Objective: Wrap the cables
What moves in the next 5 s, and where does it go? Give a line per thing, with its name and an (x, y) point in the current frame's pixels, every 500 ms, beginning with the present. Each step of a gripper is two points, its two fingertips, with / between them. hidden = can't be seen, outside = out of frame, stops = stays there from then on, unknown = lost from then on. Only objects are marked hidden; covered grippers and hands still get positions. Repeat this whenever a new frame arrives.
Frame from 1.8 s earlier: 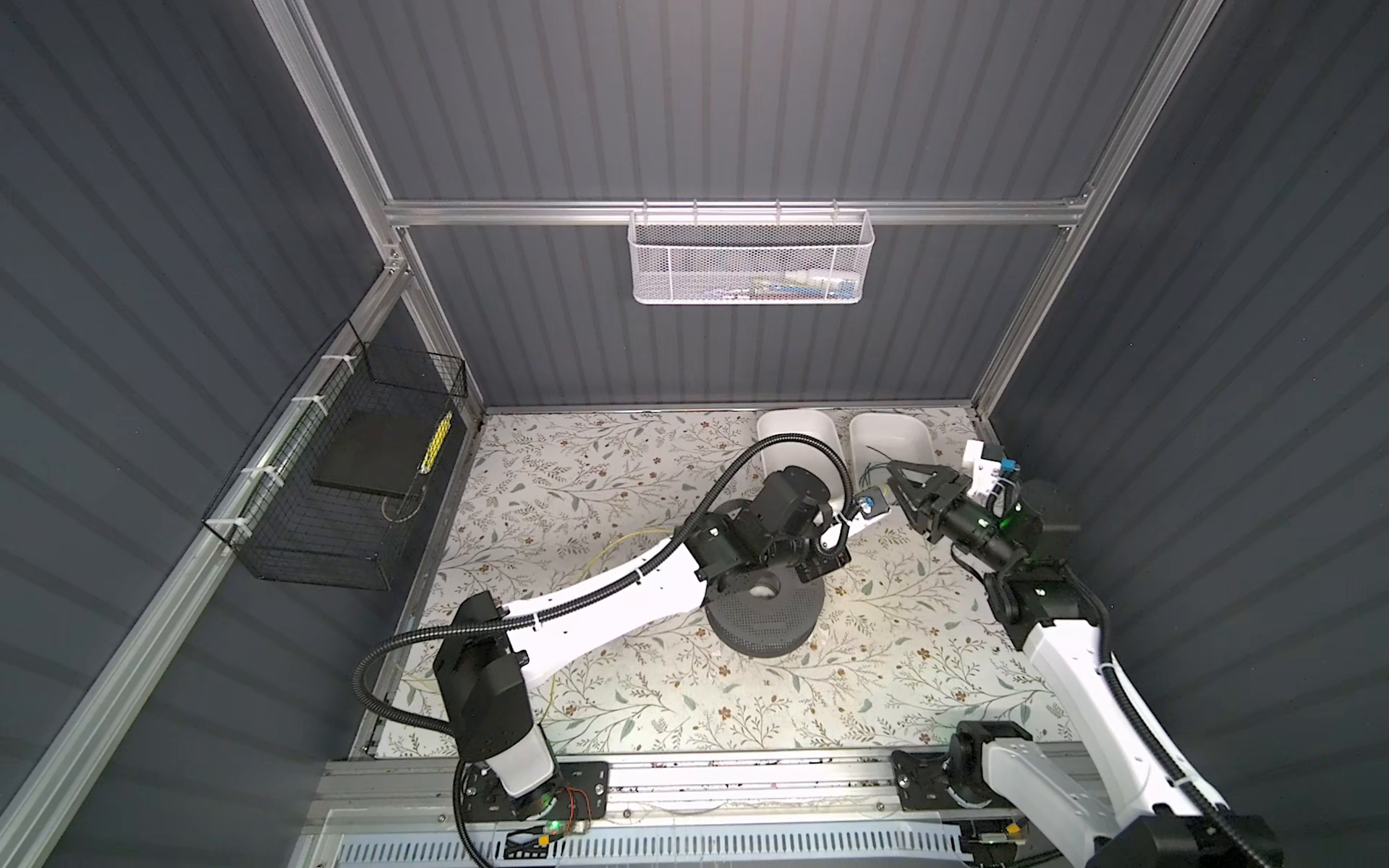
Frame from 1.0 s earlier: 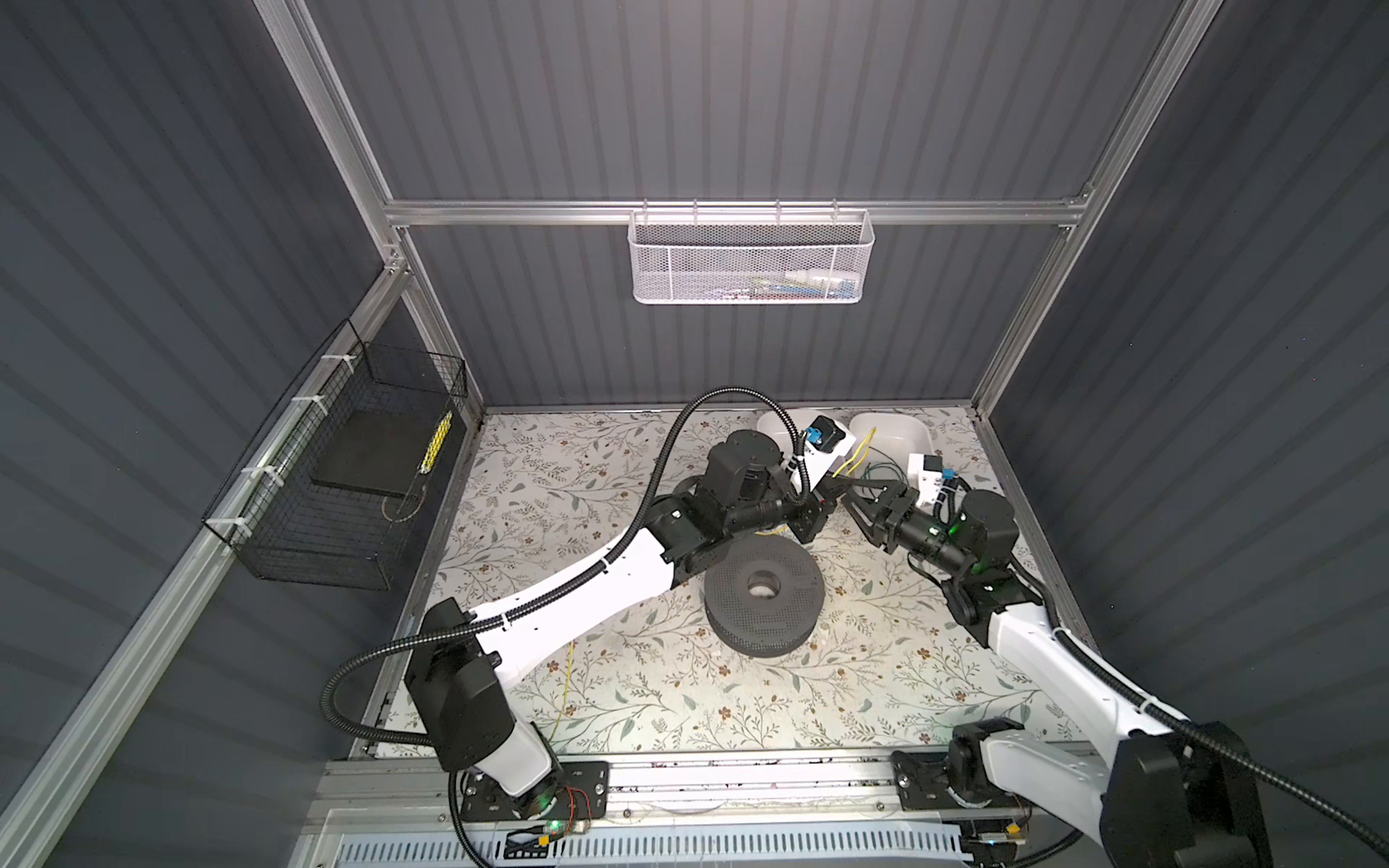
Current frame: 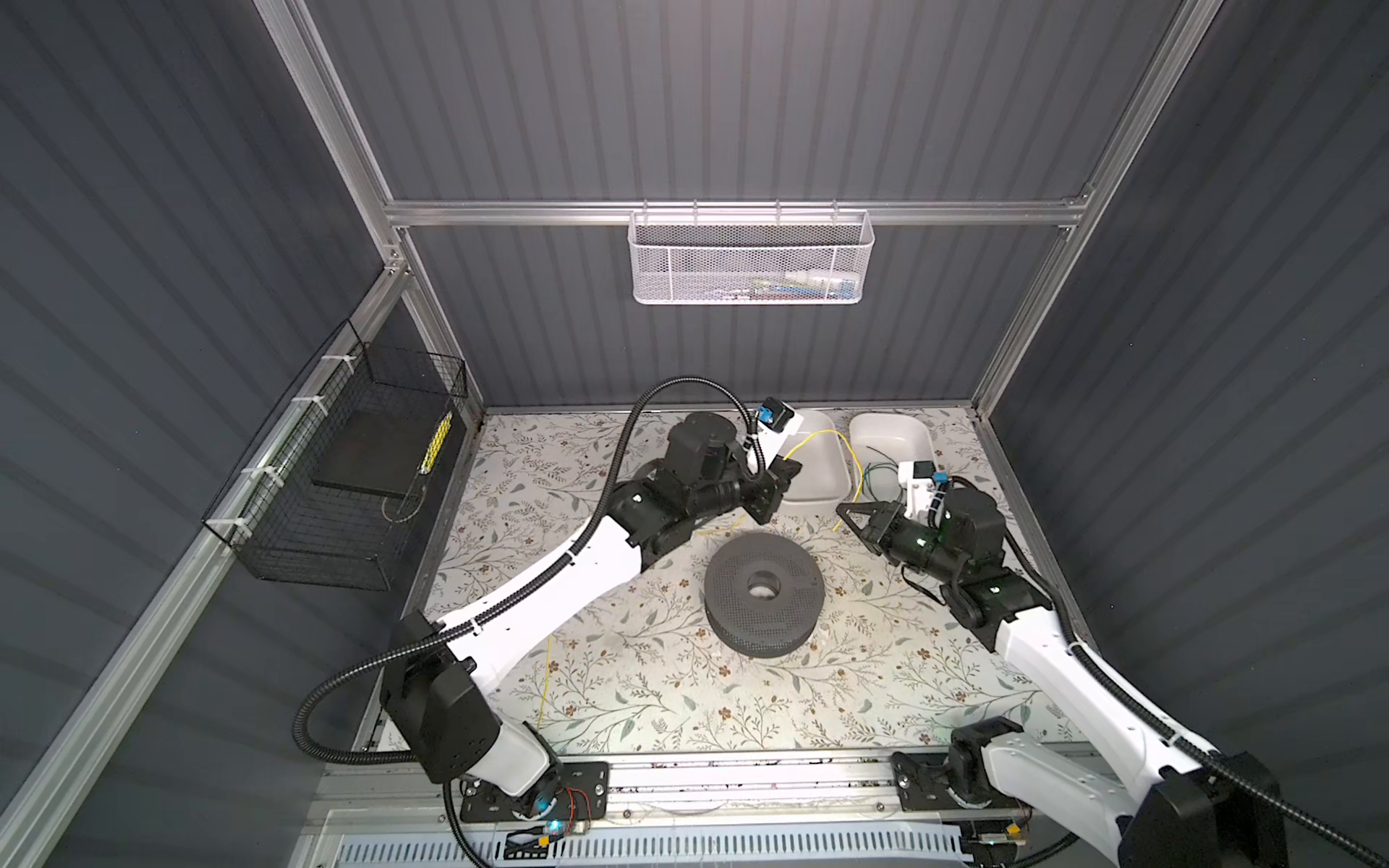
yellow cable: (649, 534) (621, 534) (628, 532) (645, 529) (662, 529) (671, 539) (675, 543) (681, 550) (694, 560) (703, 569) (721, 571)
robot's left gripper: (800, 468)/(801, 468) (744, 496)/(744, 497) (742, 510)/(743, 511) (762, 462)/(763, 463) (764, 470)/(765, 471) (763, 475)/(764, 476) (766, 487)/(767, 487) (763, 493)/(764, 494) (777, 517)/(777, 517) (785, 495)/(785, 495) (827, 499)/(828, 499)
robot's right gripper: (839, 507)/(839, 507) (876, 486)/(876, 486) (880, 486)/(889, 484) (852, 510)/(888, 503) (877, 471)/(891, 489) (879, 444)/(859, 477) (875, 429)/(850, 455) (884, 435)/(883, 435) (898, 400)/(898, 403) (914, 449)/(918, 469) (810, 473)/(821, 483)

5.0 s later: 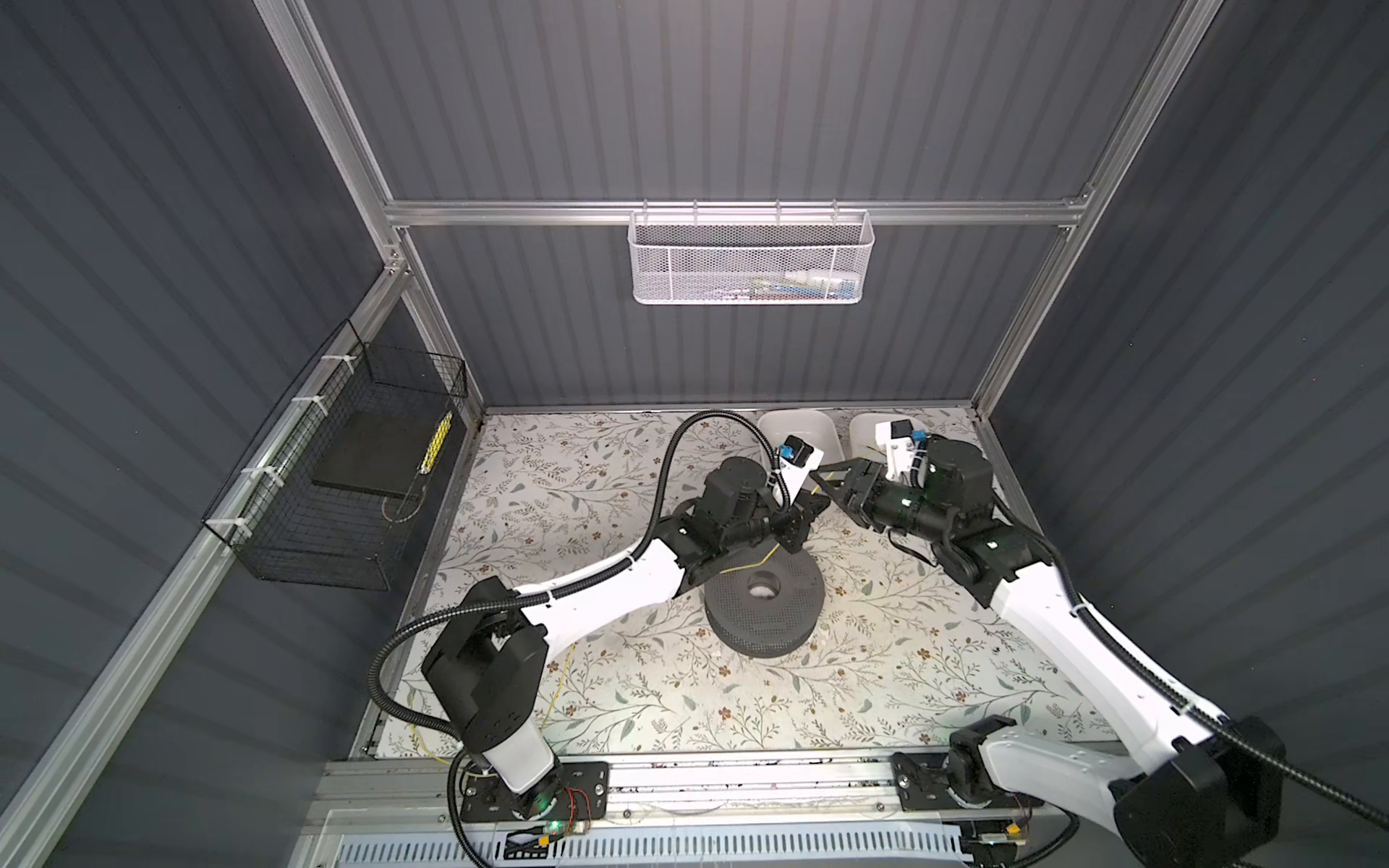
yellow cable: (721, 571) (753, 551) (757, 525) (783, 516) (797, 516) (827, 506) (840, 476) (853, 446) (850, 441) (841, 455) (855, 470)
robot's left gripper: (827, 499)/(828, 499) (785, 494)/(818, 518) (613, 573)/(666, 575) (626, 628)/(647, 629) (654, 640)/(655, 640) (716, 597)/(717, 597) (771, 550)/(773, 550) (809, 524)/(811, 524) (828, 515)/(830, 515) (790, 499)/(837, 514) (632, 565)/(676, 575)
robot's right gripper: (810, 473)/(821, 483) (832, 463)/(832, 463) (867, 452)/(867, 452) (879, 451)/(879, 451) (893, 460)/(893, 460) (929, 473)/(944, 494) (907, 499)/(918, 520) (835, 555)/(844, 551) (797, 555)/(804, 550) (817, 541)/(818, 541) (826, 535)/(826, 535)

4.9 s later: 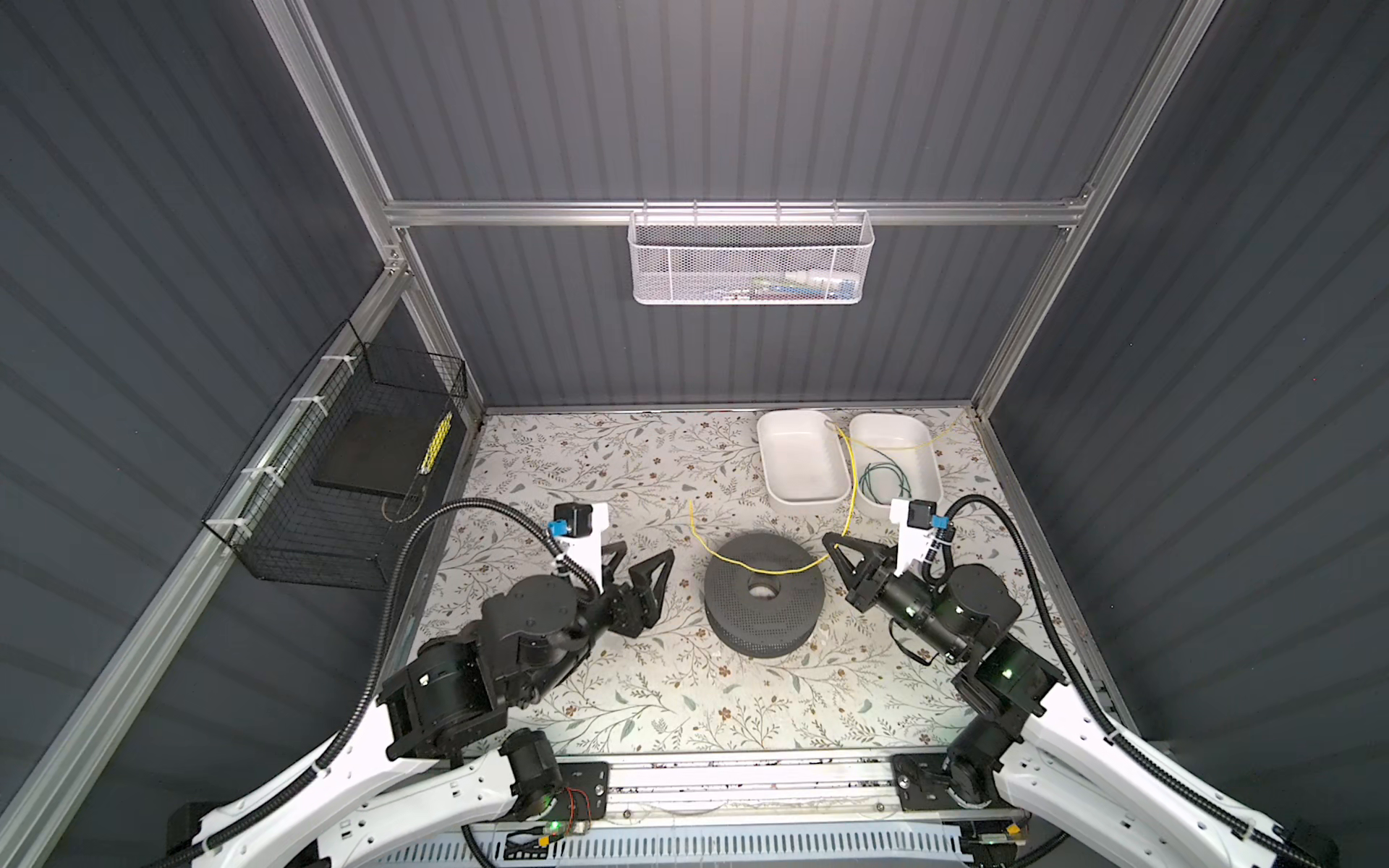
yellow cable: (853, 469) (862, 475) (863, 477) (854, 470) (855, 458) (871, 447) (873, 440) (870, 439) (866, 441) (899, 441) (900, 454)
robot's left gripper: (632, 546)/(676, 556) (658, 548)/(693, 549) (696, 524)/(713, 525) (700, 516)/(701, 516) (751, 500)/(751, 501) (792, 491)/(793, 491) (795, 486)/(795, 486) (792, 482)/(793, 483) (789, 482)/(791, 483) (681, 504)/(717, 504) (687, 595)/(719, 585)
robot's right gripper: (826, 537)/(826, 536) (831, 535)/(831, 535) (832, 544)/(832, 544) (830, 545)/(834, 543) (814, 549)/(817, 551) (798, 535)/(797, 542) (814, 511)/(810, 515) (798, 494)/(795, 498) (793, 497)/(793, 498) (832, 505)/(832, 505) (830, 552)/(830, 552)

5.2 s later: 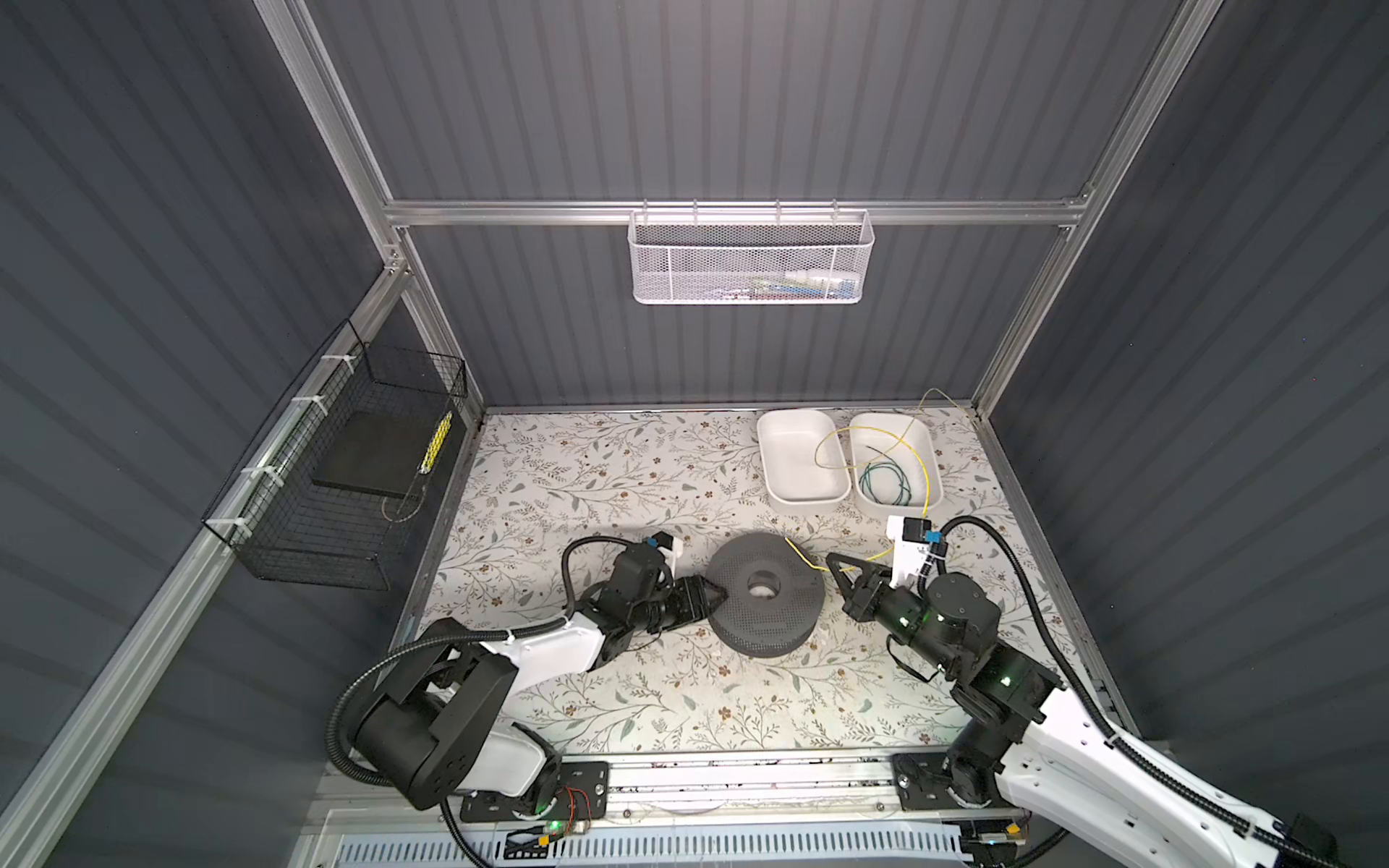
dark grey spool: (764, 592) (777, 586) (740, 521) (730, 546) (723, 566) (723, 566) (723, 566) (721, 568) (718, 571) stops
yellow cable: (901, 460) (901, 460) (916, 460) (912, 459) (896, 454) (840, 438) (810, 433) (795, 432) (785, 432) stops
robot's left gripper: (704, 603)/(726, 594) (735, 578)/(735, 578) (728, 511)/(730, 511) (739, 563)/(741, 564) (718, 554)/(758, 575) (660, 521)/(706, 536) (699, 517)/(739, 540) (702, 521)/(739, 548) (701, 530)/(732, 555) (709, 540)/(728, 557) (709, 540)/(723, 552)
robot's right gripper: (829, 555)/(829, 555) (828, 556)/(828, 556) (841, 551)/(842, 551) (840, 556)/(840, 556) (831, 556)/(831, 556) (777, 538)/(777, 538) (750, 534)/(750, 534) (740, 532)/(740, 532) (731, 529)/(731, 529) stops

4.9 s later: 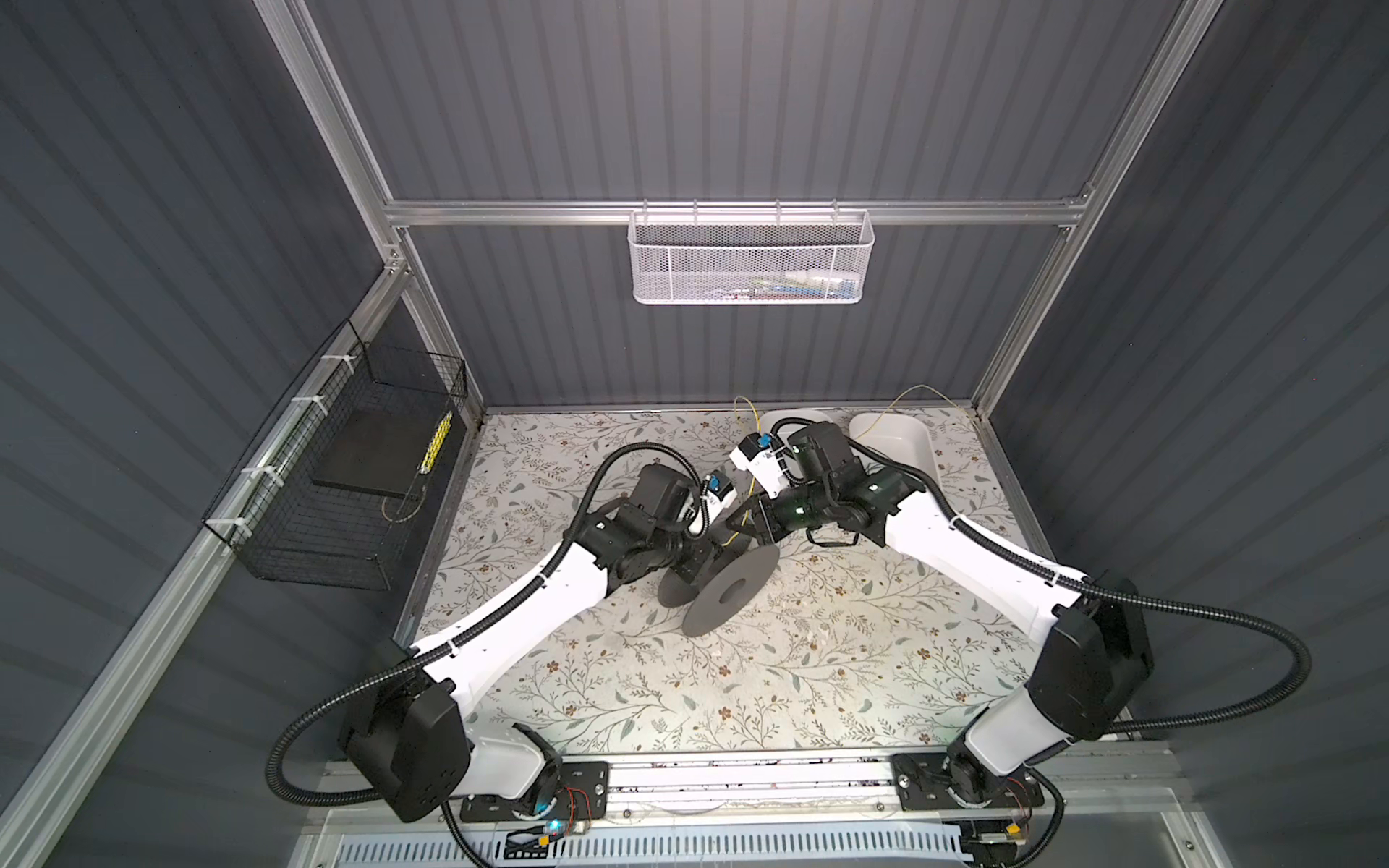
dark grey spool: (716, 577) (714, 579) (718, 584) (714, 588) (709, 593) (703, 596) (698, 601) (696, 610) stops
yellow cable: (777, 430) (775, 430) (764, 427) (754, 431) (743, 434) (726, 438) (714, 441) (712, 444) (709, 451) (713, 459) (715, 440)
robot's left gripper: (709, 541)/(723, 553) (713, 539)/(725, 549) (717, 542)/(720, 544) (719, 538)/(721, 539) (707, 549)/(709, 551) (700, 551)/(702, 552) (694, 555)/(696, 557) (691, 562)/(693, 564) (689, 570)/(691, 572) stops
robot's right gripper: (725, 522)/(726, 522) (719, 519)/(719, 519) (716, 516)/(716, 516) (719, 510)/(721, 509) (725, 464)/(727, 465) (727, 425)/(727, 426) (743, 385)/(743, 388) (723, 445)/(729, 454) (709, 449)/(712, 457) (719, 451)/(723, 459) (692, 440)/(692, 445)

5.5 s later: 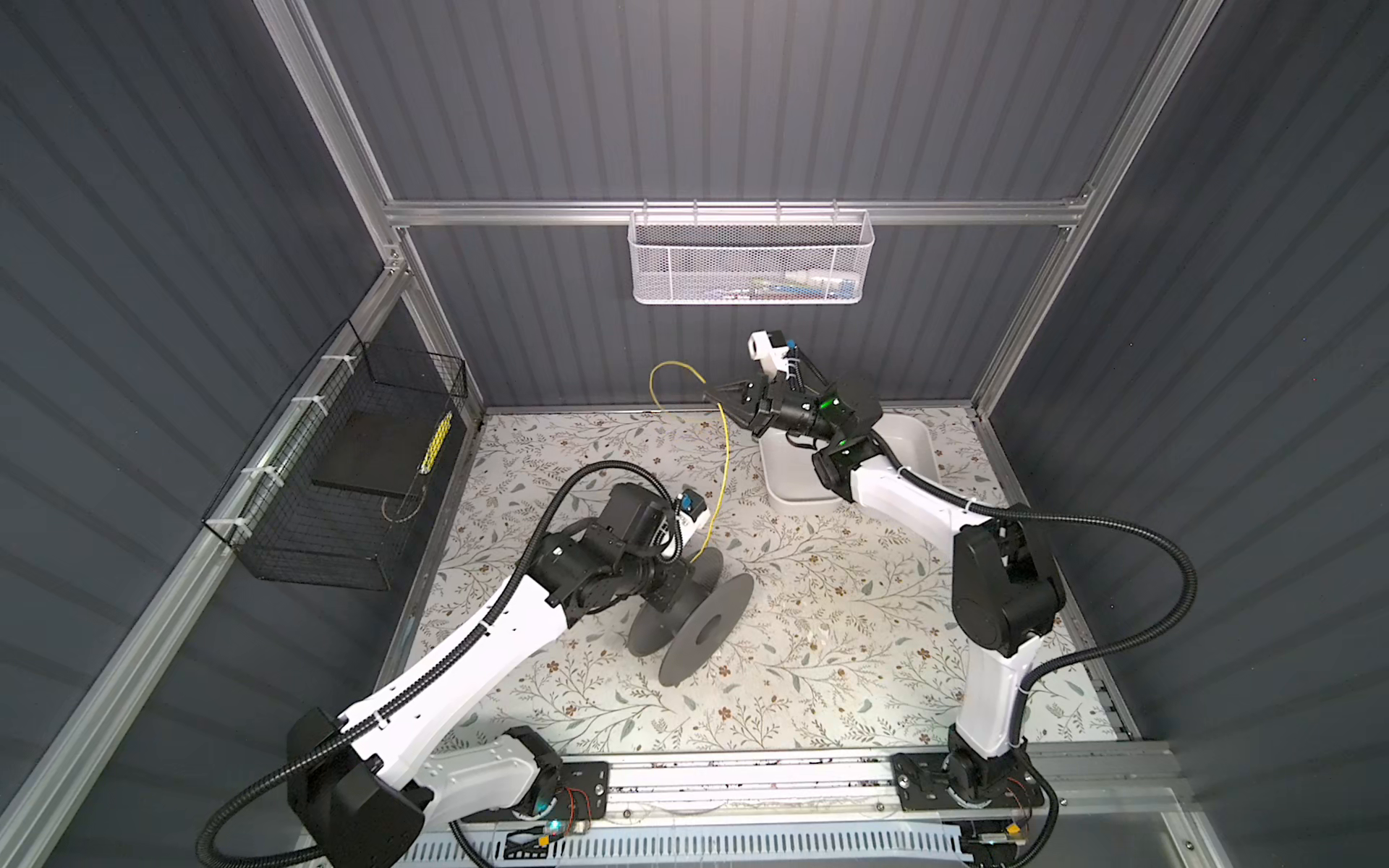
dark grey spool: (690, 616) (697, 588) (697, 588) (670, 615) (662, 629) (661, 631) (661, 631) (660, 631) (658, 574) (657, 517) (655, 460)
yellow cable: (716, 419) (751, 397) (768, 397) (718, 435) (702, 450) (699, 451) (696, 451) (692, 451) (713, 454) (734, 457) (755, 460)
robot's left gripper: (687, 572)/(689, 574) (686, 548)/(688, 549) (682, 545)/(684, 546) (658, 571)/(660, 573) (654, 587)/(657, 589) (653, 586)/(656, 588) (652, 586)/(655, 588) (650, 585)/(653, 587) (646, 579)/(648, 581) (628, 565)/(631, 567) (620, 418)/(624, 419)
robot's right gripper: (707, 398)/(707, 400) (769, 367)/(769, 367) (800, 377)/(800, 377) (808, 414)/(812, 421) (758, 424)/(771, 437) (734, 444)/(753, 459) (727, 442)/(745, 457) (735, 445)/(735, 445) (736, 379)/(736, 379) (829, 411)/(829, 411) (836, 468)/(836, 469)

